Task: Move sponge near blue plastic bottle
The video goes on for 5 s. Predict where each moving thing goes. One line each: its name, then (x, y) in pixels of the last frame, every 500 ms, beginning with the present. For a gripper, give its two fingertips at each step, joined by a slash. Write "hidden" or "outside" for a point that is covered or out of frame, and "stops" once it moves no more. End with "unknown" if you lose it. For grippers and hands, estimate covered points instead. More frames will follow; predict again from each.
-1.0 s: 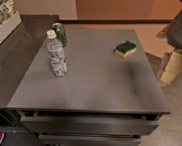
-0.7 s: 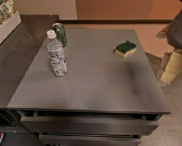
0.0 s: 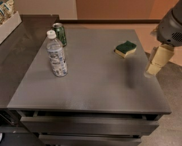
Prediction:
green and yellow sponge: (125, 49) (125, 49) (125, 49) (125, 49) (125, 49) (125, 49) (125, 49) (125, 49) (125, 50) (122, 48) (119, 46)
robot gripper: (148, 75)/(152, 34) (137, 67)/(146, 35) (130, 58)/(140, 40) (128, 53)/(137, 38) (126, 53)/(134, 39) (124, 54)/(132, 40) (122, 56)/(129, 42) (121, 57)/(128, 43) (121, 56)/(126, 46) (119, 54)/(123, 44) (117, 53)/(121, 42)

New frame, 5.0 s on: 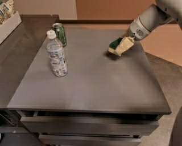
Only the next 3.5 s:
green and yellow sponge: (119, 46) (107, 49) (96, 52) (95, 53) (91, 59) (87, 62) (83, 66) (81, 69)
robot gripper: (117, 53)/(121, 42) (106, 55)/(109, 45) (95, 58)/(98, 47) (94, 60)/(97, 49) (91, 66)/(93, 54) (87, 70)/(89, 57) (83, 74)/(85, 61) (81, 76)/(83, 63)

